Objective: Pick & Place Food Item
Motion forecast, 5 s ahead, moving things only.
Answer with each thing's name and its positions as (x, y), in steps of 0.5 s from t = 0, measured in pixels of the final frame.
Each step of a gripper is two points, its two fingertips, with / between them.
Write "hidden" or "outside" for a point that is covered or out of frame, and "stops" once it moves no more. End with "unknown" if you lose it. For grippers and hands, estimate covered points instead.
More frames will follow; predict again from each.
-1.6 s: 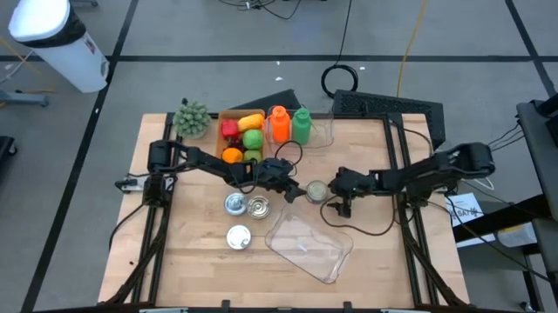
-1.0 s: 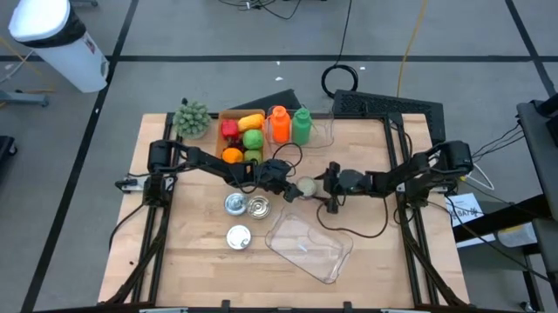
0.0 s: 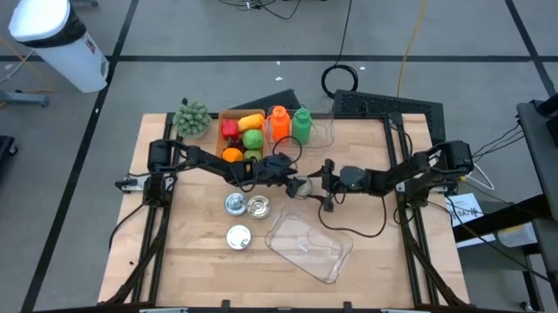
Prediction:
blue-labelled tin can: (302, 187) (303, 186) (303, 186) (299, 195) (295, 202) (298, 199) (300, 192) (297, 189) (299, 191) (294, 194) (284, 198)
robot's left gripper: (298, 172)/(306, 181) (288, 175)/(295, 185) (287, 185)/(297, 193) (292, 183)/(301, 190) (285, 192)/(291, 202) (284, 188)/(292, 199) (288, 176)/(298, 183) (290, 181)/(298, 186) (281, 193)/(292, 198) (290, 185)/(300, 190) (303, 186)/(309, 191)
robot's right gripper: (305, 194)/(306, 177) (308, 190)/(311, 174) (316, 183)/(317, 183) (305, 184)/(305, 184) (305, 191)/(305, 191) (308, 196)/(308, 196) (308, 186)/(308, 183) (308, 190)/(310, 179) (311, 201)/(313, 186) (300, 201)/(302, 185) (297, 197)/(299, 181)

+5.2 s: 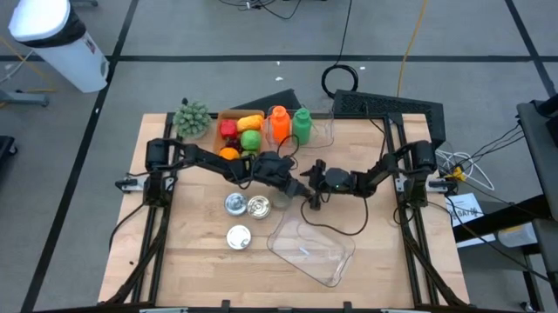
blue-labelled tin can: (281, 199) (277, 200) (277, 200) (280, 196) (283, 191) (284, 189) (287, 188) (293, 187) (316, 188) (314, 195) (308, 197)
blue-labelled tin can: (258, 207) (256, 209) (256, 210) (262, 208) (268, 207) (272, 206) (274, 205) (280, 203) stops
robot's left gripper: (304, 187)/(310, 193) (298, 190)/(301, 198) (261, 184)/(269, 198) (265, 193)/(271, 208) (276, 190)/(281, 204) (276, 185)/(282, 199) (275, 184)/(281, 198) (285, 182)/(291, 196) (285, 179)/(290, 194) (283, 172)/(290, 186) (283, 172)/(290, 186)
robot's right gripper: (296, 192)/(298, 176) (296, 191)/(299, 176) (296, 193)/(299, 177) (294, 205)/(293, 189) (291, 201)/(291, 185) (288, 197)/(288, 181) (288, 197)/(289, 181) (285, 196)/(285, 179) (301, 191)/(306, 174) (307, 198)/(317, 185) (306, 199)/(317, 189)

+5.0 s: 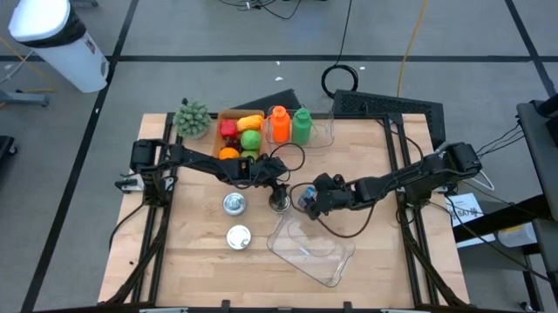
robot's left gripper: (283, 172)/(290, 186) (283, 172)/(290, 186) (282, 172)/(289, 186) (280, 173)/(288, 185) (288, 175)/(297, 185) (292, 180)/(299, 191) (299, 189)/(302, 201) (294, 185)/(299, 196) (299, 192)/(301, 204) (298, 194)/(299, 206) (297, 176)/(299, 189)
robot's right gripper: (306, 199)/(317, 189) (303, 193)/(312, 181) (302, 199)/(305, 183) (312, 201)/(310, 186) (311, 200)/(306, 186) (305, 198)/(300, 185) (306, 199)/(301, 185) (304, 199)/(300, 185) (304, 199)/(300, 186) (305, 203)/(301, 189) (308, 203)/(305, 194)

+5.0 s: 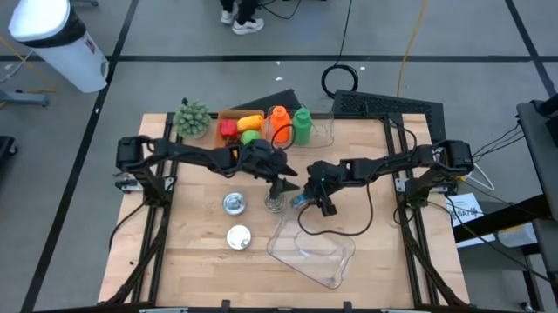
blue-labelled tin can: (301, 201) (299, 186) (307, 242) (311, 255) stops
blue-labelled tin can: (275, 202) (275, 202) (275, 202) (275, 202) (275, 202) (275, 202) (275, 202) (287, 198) (299, 195) (307, 193) (309, 191)
robot's left gripper: (297, 176)/(299, 189) (283, 160)/(289, 174) (281, 160)/(288, 174) (280, 160)/(288, 174) (273, 161)/(281, 174) (232, 179)/(244, 191) (255, 188)/(265, 199) (272, 192)/(282, 202) (295, 184)/(301, 194) (292, 178)/(298, 190) (290, 178)/(296, 190)
robot's right gripper: (308, 203)/(305, 194) (305, 189)/(305, 179) (315, 242)/(311, 232) (318, 258)/(313, 245) (313, 248)/(307, 231) (313, 210)/(313, 192) (306, 177)/(310, 164) (304, 180)/(308, 168) (314, 182)/(320, 172) (315, 184)/(322, 174) (317, 182)/(325, 173)

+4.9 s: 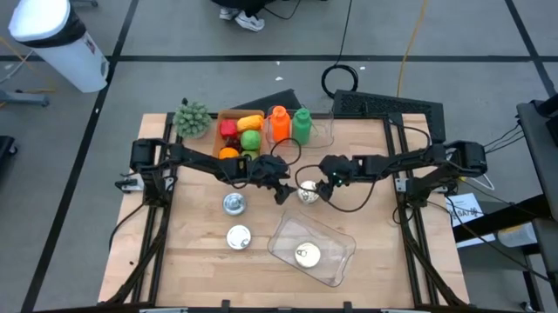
blue-labelled tin can: (308, 192) (316, 187) (324, 183) (325, 182) (325, 182) (325, 178) (334, 168) (327, 160) (328, 159) (325, 160) (320, 161)
robot's right gripper: (316, 184)/(324, 174) (327, 177)/(336, 168) (336, 176)/(344, 168) (329, 182)/(337, 170) (334, 176)/(341, 164) (337, 172)/(346, 160) (347, 165)/(356, 153) (351, 165)/(361, 154) (345, 166)/(351, 154) (332, 168)/(337, 153) (326, 175)/(329, 163)

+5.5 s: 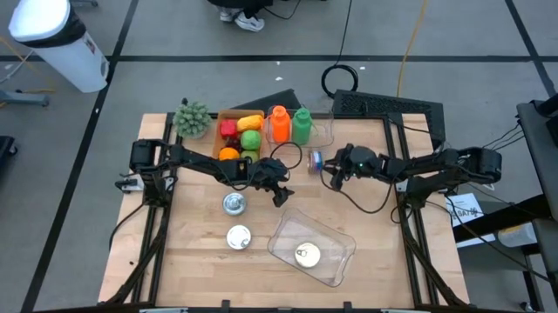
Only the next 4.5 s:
blue-labelled tin can: (316, 163) (316, 164) (312, 161) (311, 158) (311, 158) (311, 161) (311, 164) (310, 170) (307, 179) (303, 188)
robot's left gripper: (288, 180)/(294, 192) (288, 180)/(294, 192) (288, 181)/(294, 193) (288, 182)/(294, 195) (288, 182)/(294, 195) (287, 182)/(293, 195) (286, 182)/(291, 196) (296, 170)/(299, 187) (297, 168)/(300, 185) (302, 176)/(302, 194)
robot's right gripper: (321, 167)/(324, 162) (318, 173)/(326, 162) (306, 174)/(316, 165) (302, 170)/(312, 163) (306, 167)/(317, 161) (308, 168)/(316, 163) (304, 175)/(310, 168) (314, 179)/(317, 169) (311, 189)/(312, 178) (307, 200)/(306, 189)

